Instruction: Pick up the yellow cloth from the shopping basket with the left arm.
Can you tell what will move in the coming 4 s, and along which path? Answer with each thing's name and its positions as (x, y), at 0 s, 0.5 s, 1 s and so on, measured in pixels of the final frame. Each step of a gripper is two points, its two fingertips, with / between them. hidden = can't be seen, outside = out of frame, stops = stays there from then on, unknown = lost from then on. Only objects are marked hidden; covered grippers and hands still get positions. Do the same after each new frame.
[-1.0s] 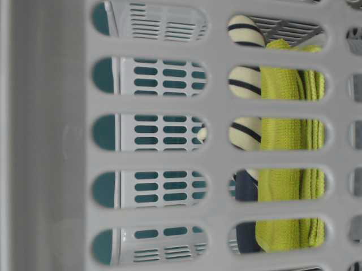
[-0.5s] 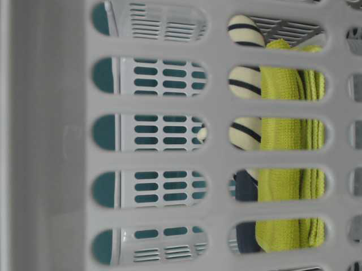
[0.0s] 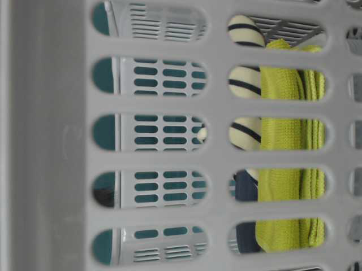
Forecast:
black robot gripper: (117, 200)/(112, 193) (245, 155)/(235, 140) (282, 154)/(274, 141) (311, 154)/(305, 143) outside outside outside outside outside

